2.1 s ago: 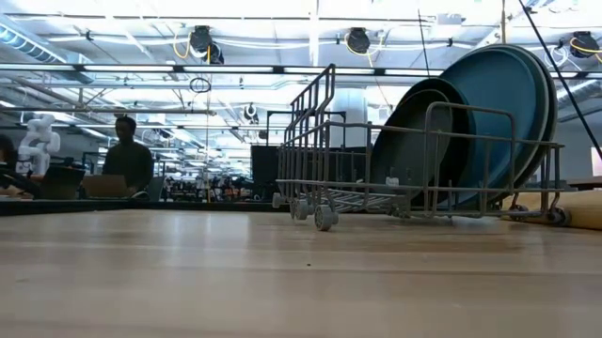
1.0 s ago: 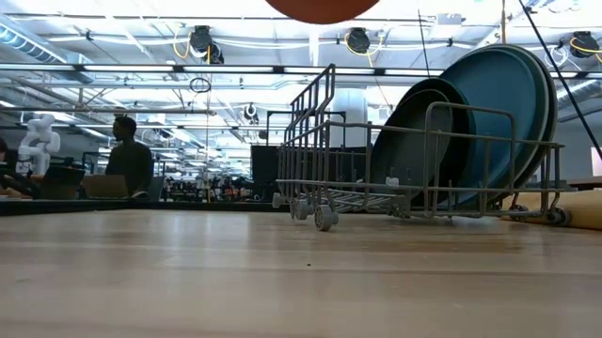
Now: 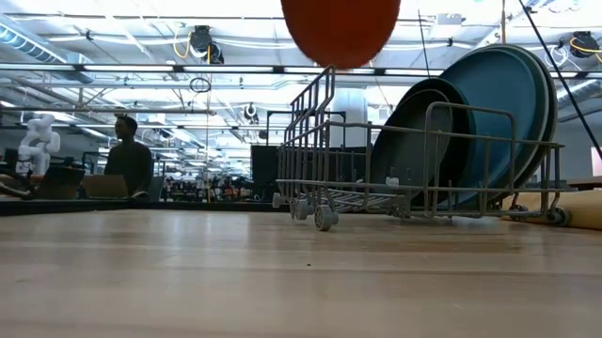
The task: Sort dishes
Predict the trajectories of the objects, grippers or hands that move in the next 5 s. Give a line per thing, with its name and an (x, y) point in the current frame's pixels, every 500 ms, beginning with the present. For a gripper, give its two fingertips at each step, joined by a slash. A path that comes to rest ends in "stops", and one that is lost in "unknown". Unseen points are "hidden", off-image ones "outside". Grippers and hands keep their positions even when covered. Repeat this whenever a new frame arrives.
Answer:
orange plate: (340, 11) (344, 91) (358, 96) (366, 103) (372, 113) (378, 123) (385, 123) (391, 130) (393, 135) (395, 126) (393, 135)
gray wire dish rack: (416, 161) (416, 161) (416, 161) (420, 162) (427, 162) (434, 162) stops
robot's left gripper: outside (338, 51)/(338, 52) (355, 58)/(354, 60) (361, 77)/(360, 78) (372, 74)/(371, 75) (371, 80)/(371, 82) (374, 70)/(374, 72) (379, 99)/(378, 101) (386, 81)/(386, 83) (390, 75)/(389, 76) (385, 86)/(384, 87)

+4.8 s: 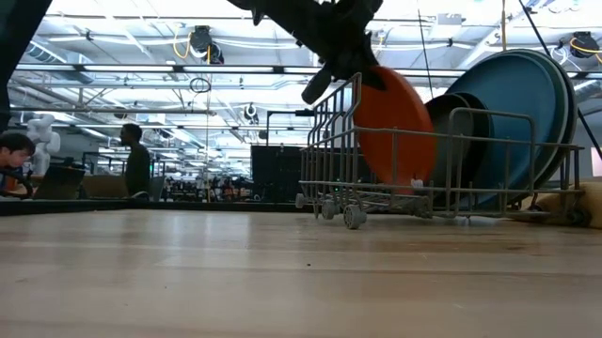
orange plate: (393, 131) (392, 141) (389, 145) (381, 151) stops
robot's left gripper: (387, 82)/(386, 84) (386, 84)/(379, 95) (378, 78)/(370, 94) (354, 96)/(342, 110) (329, 66)/(320, 80) outside outside outside outside (138, 56)/(138, 56) (133, 72)/(133, 72)
robot's right gripper: outside outside outside outside outside outside outside outside outside (532, 40)/(532, 40) (584, 36)/(584, 36)

